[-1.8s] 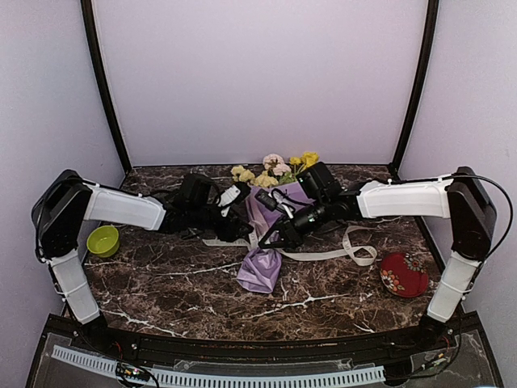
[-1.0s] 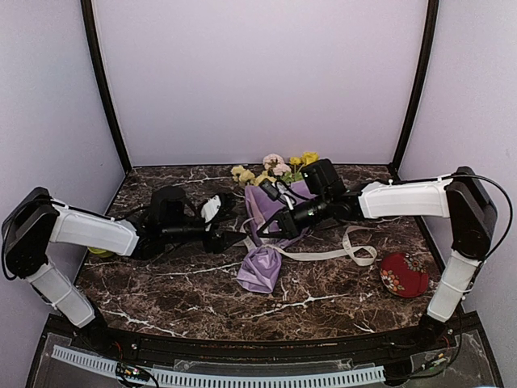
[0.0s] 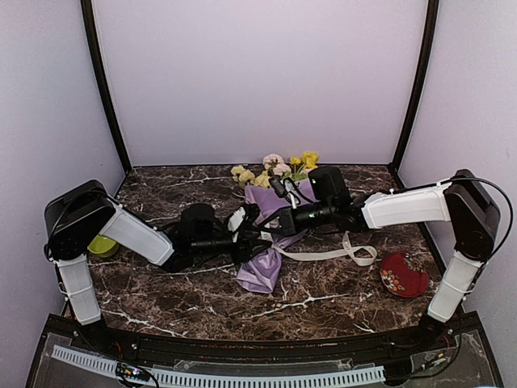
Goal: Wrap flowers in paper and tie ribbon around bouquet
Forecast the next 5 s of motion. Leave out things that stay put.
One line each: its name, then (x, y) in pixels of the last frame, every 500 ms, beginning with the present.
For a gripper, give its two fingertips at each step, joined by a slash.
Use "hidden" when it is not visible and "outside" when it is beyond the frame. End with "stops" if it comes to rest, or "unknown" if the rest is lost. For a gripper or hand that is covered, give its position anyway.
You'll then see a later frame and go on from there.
white ribbon: (310, 252) (309, 251) (309, 251) (310, 250) (307, 242) (295, 225) (262, 234) (261, 241) (263, 243) (259, 246) (247, 251)
robot's left gripper: (266, 234)/(271, 245) (268, 236)/(269, 237) (267, 238)/(267, 238) (267, 241)/(267, 241) (265, 240)/(265, 240) (268, 246)/(268, 247) (260, 250)/(261, 250) (259, 247)/(259, 247) (260, 248)/(260, 248) (260, 248)/(260, 249) (228, 228)/(249, 245)
robot's right gripper: (260, 227)/(260, 227) (268, 221)/(279, 217) (338, 220)/(357, 222) (344, 234)/(344, 234) (338, 200)/(338, 200) (267, 150)/(267, 150) (206, 183)/(207, 183) (204, 181)/(235, 176) (253, 223)/(272, 218) (254, 229)/(255, 229) (259, 225)/(259, 225)

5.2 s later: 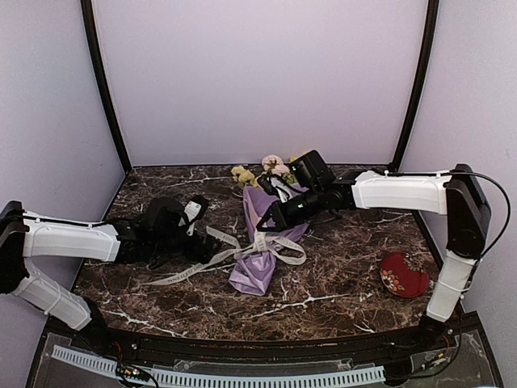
white ribbon: (242, 252) (245, 251) (257, 247) (268, 249) (274, 256) (280, 264) stops
robot's left gripper: (198, 235)/(222, 246) (205, 260)/(209, 263) (236, 241)/(237, 241) (301, 279)/(301, 279) (323, 270)/(322, 281) (285, 239)/(289, 270) (251, 216)/(267, 234) (263, 225)/(264, 226) stops
robot's right gripper: (258, 228)/(258, 228) (257, 228)/(258, 228) (259, 214)/(259, 214) (263, 203)/(263, 203) (263, 205)/(263, 205) (262, 205)/(263, 205) (259, 211)/(259, 211) (257, 212)/(264, 213) (271, 257)/(281, 255) (263, 263)/(271, 261) (265, 263)/(265, 263)

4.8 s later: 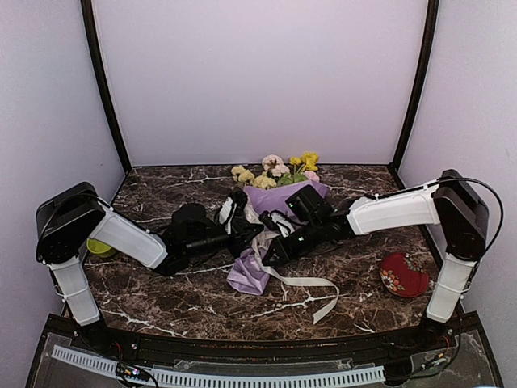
white ribbon: (281, 266) (283, 264) (284, 256) (284, 256) (283, 256) (283, 257) (284, 258) stops
robot's left gripper: (263, 227)/(263, 228) (261, 232)/(261, 232) (260, 232)/(260, 232) (259, 233)/(260, 233) (259, 234)/(259, 234) (251, 230)/(251, 230) (239, 232)/(248, 236) (224, 234)/(238, 241) (252, 220)/(259, 248) (257, 233)/(260, 259) (259, 230)/(263, 250)
robot's right gripper: (264, 263)/(265, 263) (275, 250)/(275, 250) (270, 235)/(270, 235) (271, 227)/(278, 226) (268, 236)/(276, 235) (273, 245)/(273, 245) (269, 242)/(269, 242) stops

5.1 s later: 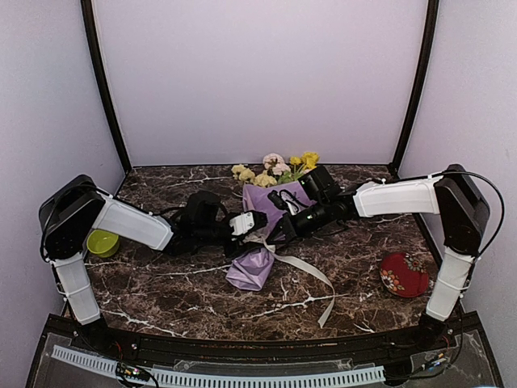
white ribbon: (287, 260) (287, 260) (287, 260) (287, 260) (287, 260) (287, 260) (284, 259) (275, 255) stops
robot's left gripper: (259, 228)/(263, 246) (259, 231)/(263, 244) (260, 234)/(263, 243) (260, 235)/(263, 243) (260, 235)/(263, 243) (260, 235)/(263, 243) (258, 229)/(264, 248) (224, 215)/(231, 223) (223, 229)/(231, 232) (229, 227)/(238, 235) (233, 228)/(241, 239)
robot's right gripper: (268, 242)/(268, 242) (265, 243)/(270, 243) (274, 228)/(283, 228) (275, 232)/(280, 233) (265, 238)/(270, 239) (265, 240)/(267, 240) (268, 241)/(268, 241) stops

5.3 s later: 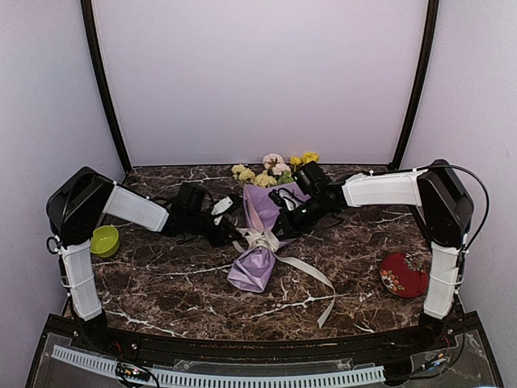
robot's left gripper: (235, 229)/(241, 237) (239, 234)/(239, 235) (229, 218)/(238, 222) (232, 226)/(244, 225) (239, 233)/(248, 232) (244, 233)/(244, 233) (242, 228)/(243, 227) (236, 237)/(243, 236) (229, 229)/(239, 229) (224, 235)/(234, 246) (227, 232)/(235, 244)

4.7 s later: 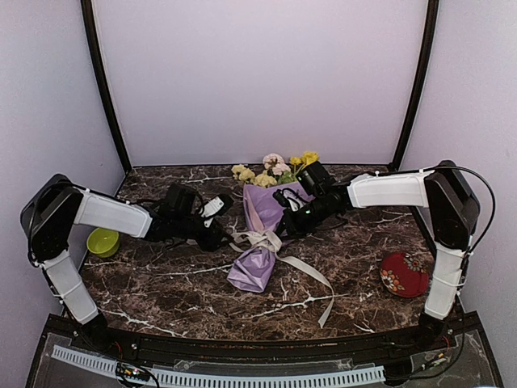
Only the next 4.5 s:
robot's left gripper: (223, 229)/(233, 240) (229, 230)/(237, 242) (234, 232)/(239, 238) (238, 234)/(241, 238) (237, 233)/(237, 233) (230, 233)/(231, 234) (234, 224)/(242, 236) (239, 223)/(245, 232) (241, 228)/(241, 229) (227, 238)/(228, 238)
robot's right gripper: (275, 238)/(275, 238) (275, 238)/(275, 238) (275, 238)/(275, 238) (275, 238)/(275, 238) (277, 238)/(278, 238) (282, 237)/(283, 237) (283, 238)/(283, 238) (283, 238)/(283, 238) (283, 238)/(283, 238) (298, 240)/(298, 240)

